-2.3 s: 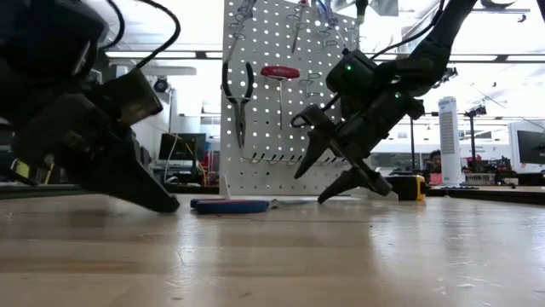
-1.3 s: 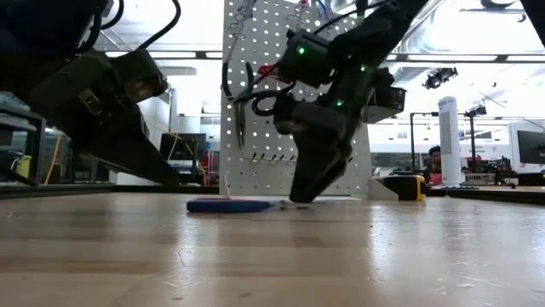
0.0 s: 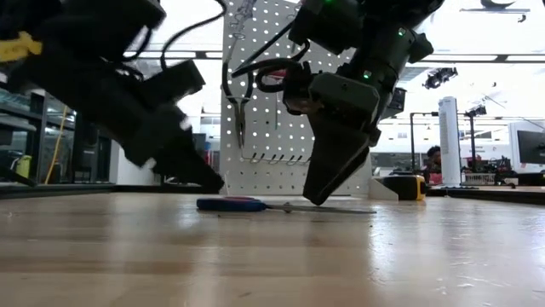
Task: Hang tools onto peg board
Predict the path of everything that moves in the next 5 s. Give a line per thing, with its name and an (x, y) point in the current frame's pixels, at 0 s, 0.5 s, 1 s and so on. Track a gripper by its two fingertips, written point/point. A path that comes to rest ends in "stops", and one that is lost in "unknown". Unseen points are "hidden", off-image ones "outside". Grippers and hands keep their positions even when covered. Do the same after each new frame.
red and blue scissors: (278, 206) (277, 205) (276, 205) (274, 205) (277, 205) (280, 205) (279, 206) (265, 186) (251, 172) (243, 171) (268, 142)
robot's left gripper: (222, 186)/(222, 186) (216, 172)/(216, 172) (219, 188)/(219, 188) (191, 233)/(191, 233) (204, 191)/(204, 191) (233, 190)/(233, 190) (213, 226)/(213, 226) (201, 229)/(201, 229) (202, 230)/(202, 230) (204, 225)/(204, 225) (205, 95)/(205, 95)
robot's right gripper: (308, 201)/(315, 205) (296, 192)/(306, 198) (281, 140)/(295, 151) (299, 138)/(310, 151) (299, 153)/(311, 162) (293, 152)/(305, 161) (301, 156)/(312, 165) (321, 200)/(326, 208) (303, 203)/(311, 213) (279, 177)/(280, 178) (313, 135)/(313, 135)

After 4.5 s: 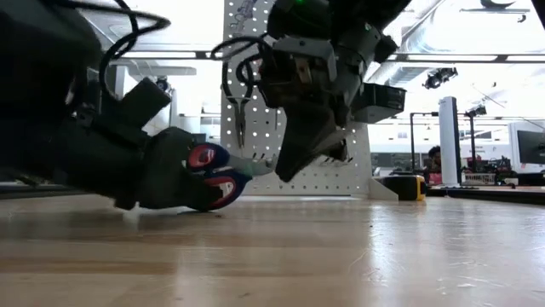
red and blue scissors: (243, 171) (268, 142) (282, 48) hidden hidden hidden hidden hidden hidden hidden hidden
robot's left gripper: (204, 225)/(204, 225) (205, 95)/(205, 95) (194, 40)/(196, 36) outside outside outside outside outside outside outside (253, 18)/outside
robot's right gripper: (279, 177)/(280, 178) (313, 135)/(313, 135) (350, 67)/(350, 67) outside outside outside outside outside outside outside outside

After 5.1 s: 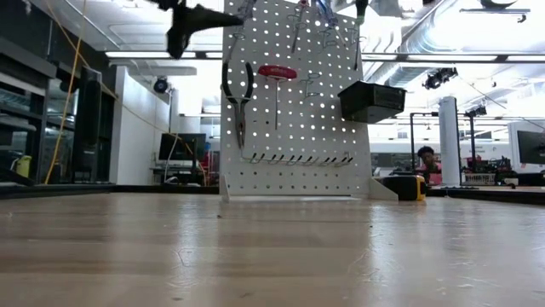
red and blue scissors: hidden (352, 3) (312, 4) (324, 10) (318, 12) (317, 33) (317, 59) (317, 74) stops
robot's left gripper: (246, 19)/outside (228, 19)/outside (228, 18)/outside (227, 22)/(231, 2) (226, 26)/(230, 6) (225, 32)/(229, 12) (224, 35)/(228, 16) (203, 40)/(201, 15) outside outside outside

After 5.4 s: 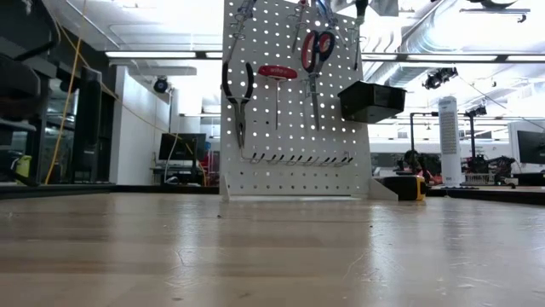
robot's left gripper: outside outside (178, 19)/(178, 19) outside outside outside outside outside outside outside outside

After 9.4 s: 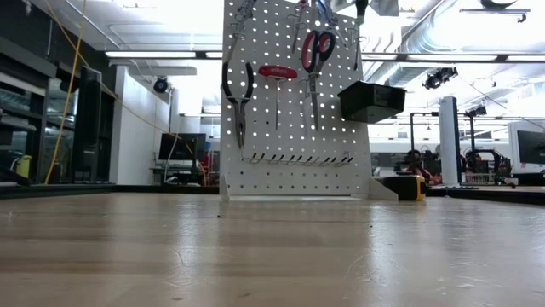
black-framed safety glasses: hidden hidden hidden hidden hidden (378, 36) (382, 42) (389, 61) (371, 72) (361, 82) (359, 92)
robot's right gripper: outside outside outside outside outside (380, 12)/(380, 13) outside (373, 16)/(373, 17) (362, 39)/(362, 39) (355, 41)/(355, 42) (355, 51)/(354, 55)

